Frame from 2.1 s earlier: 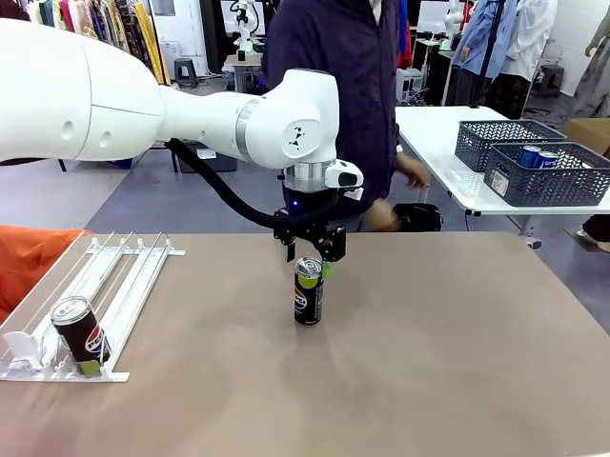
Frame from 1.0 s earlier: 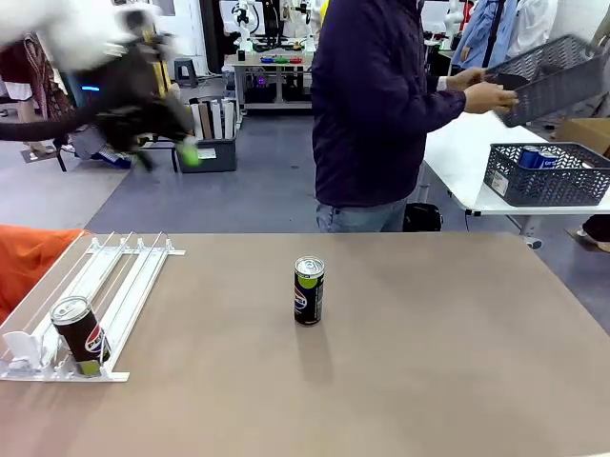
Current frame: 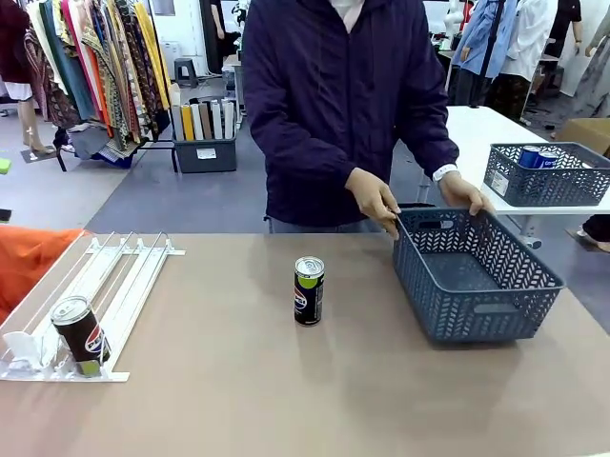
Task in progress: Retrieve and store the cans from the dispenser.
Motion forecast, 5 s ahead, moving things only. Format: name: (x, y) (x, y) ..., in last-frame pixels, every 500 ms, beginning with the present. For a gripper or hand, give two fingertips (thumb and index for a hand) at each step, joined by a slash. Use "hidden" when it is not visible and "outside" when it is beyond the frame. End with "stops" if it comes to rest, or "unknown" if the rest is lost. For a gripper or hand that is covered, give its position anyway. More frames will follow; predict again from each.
black Pepsi can: (309, 291) (309, 291) (309, 291) (309, 291) (309, 291) (334, 282) (397, 260) (459, 238) (459, 252) stops
black Pepsi can: (81, 336) (81, 336) (81, 336) (81, 336) (81, 336) (81, 336) (81, 336) (81, 336) (81, 336) (83, 336) (78, 310)
hand on the left: (398, 211)/(396, 227) (360, 203)/(363, 218) (257, 239)/(251, 250) (263, 234)/(257, 245) (285, 232)/(275, 245) (336, 232)/(327, 246) (397, 222)/(404, 234) (458, 213)/(480, 222) (450, 223)/(475, 225) (327, 205)/(318, 215) (279, 223)/(273, 234)
hand on the right: (474, 210)/(490, 211) (442, 201)/(458, 208) (375, 231)/(380, 241) (374, 231)/(380, 241) (375, 231)/(382, 241) (381, 228)/(389, 237) (390, 222)/(395, 232) (398, 215)/(402, 227) outside (383, 228)/(389, 238) (374, 229)/(380, 239)
robot's left gripper: (10, 171)/(12, 215) (5, 165)/(5, 209) (4, 165)/(5, 209) (43, 219)/(3, 235) (53, 257)/(6, 247) (66, 261)/(18, 255) (90, 289)/(40, 289) (101, 312)/(52, 312) (105, 323)/(56, 321) (99, 327)/(63, 325) (96, 324)/(63, 322)

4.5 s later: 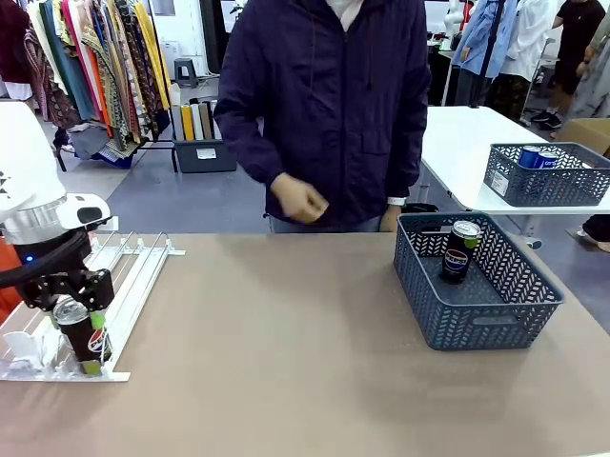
black Pepsi can: (83, 336) (78, 310) (67, 278) (47, 236) (41, 218) (188, 236) (283, 304) (276, 306) (272, 313) stops
hand on the left: (327, 205)/(318, 215) (279, 223)/(273, 234) (254, 233)/(249, 245) (262, 234)/(257, 245) (274, 234)/(269, 247) (304, 233)/(298, 245) outside outside outside outside (294, 212)/(290, 219)
hand on the right: (383, 228)/(389, 238) (374, 229)/(380, 239) (371, 230)/(376, 239) (376, 230)/(381, 240) (384, 230)/(390, 240) outside outside (390, 230)/(396, 240) (374, 229)/(380, 236) (361, 229)/(366, 238) (378, 229)/(382, 238)
robot's left gripper: (99, 327)/(63, 325) (96, 324)/(63, 322) (74, 241)/(38, 236) (45, 205)/(7, 202) (52, 207)/(14, 202) (196, 230)/(163, 221) (297, 300)/(271, 287) (287, 303)/(261, 291) (290, 305)/(261, 292) (297, 292)/(257, 276) (265, 211)/(223, 207)

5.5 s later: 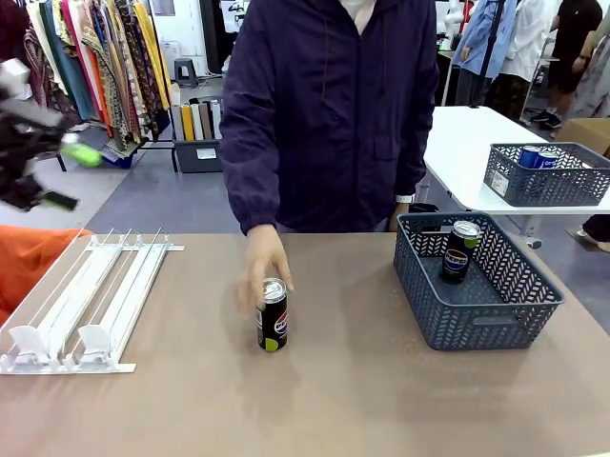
black Pepsi can: (459, 252) (459, 252) (459, 252) (459, 252) (459, 252) (459, 252) (465, 233) (479, 183) (494, 134) hidden (484, 144)
black Pepsi can: (272, 314) (397, 208) (431, 252) (430, 252) (430, 252) (430, 252) (439, 233) (460, 186) (482, 138) hidden (490, 148)
gray plastic basket: (476, 280) (476, 280) (476, 280) (476, 280) (476, 280) (476, 280) (483, 258) (502, 202) (520, 146) (511, 125) (504, 136)
hand on the left: (292, 288)/(260, 306) (391, 187)/(393, 206) (436, 228)/(446, 242) (354, 200)/(343, 207) (308, 231)/(303, 243) (336, 221)/(330, 230) (376, 199)/(371, 208) (432, 161)/(431, 173) (488, 124)/(491, 137) (506, 114)/(506, 124) (504, 126)/(509, 133)
hand on the right: (392, 226)/(396, 235) outside outside outside outside outside (433, 192)/(449, 197) (454, 150)/(474, 153) (475, 107)/(499, 108) (473, 95)/(489, 97) outside
robot's left gripper: (91, 165)/(75, 206) (4, 191)/(9, 244) (28, 190)/(27, 242) stops

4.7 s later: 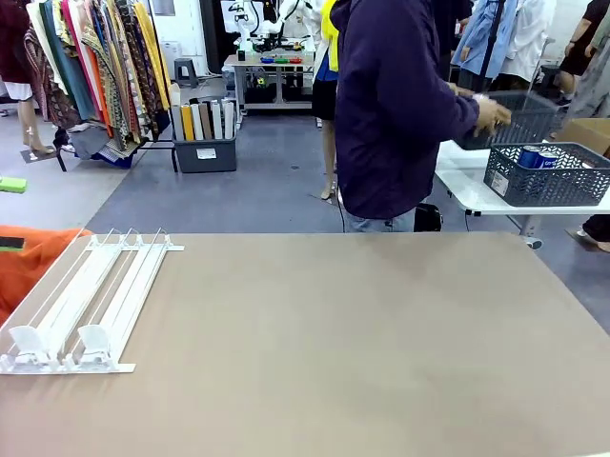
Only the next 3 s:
gray plastic basket: (504, 120) (503, 147) stops
hand on the left: (509, 112)/(508, 121) (501, 135)/(510, 142) (437, 174)/(429, 186) (314, 233)/(307, 244) (295, 230)/(291, 242) (290, 232)/(285, 243) (284, 233)/(279, 244)
hand on the right: (470, 93)/(481, 96) outside (474, 124)/(479, 136) (402, 228)/(410, 236) (411, 230)/(417, 239) stops

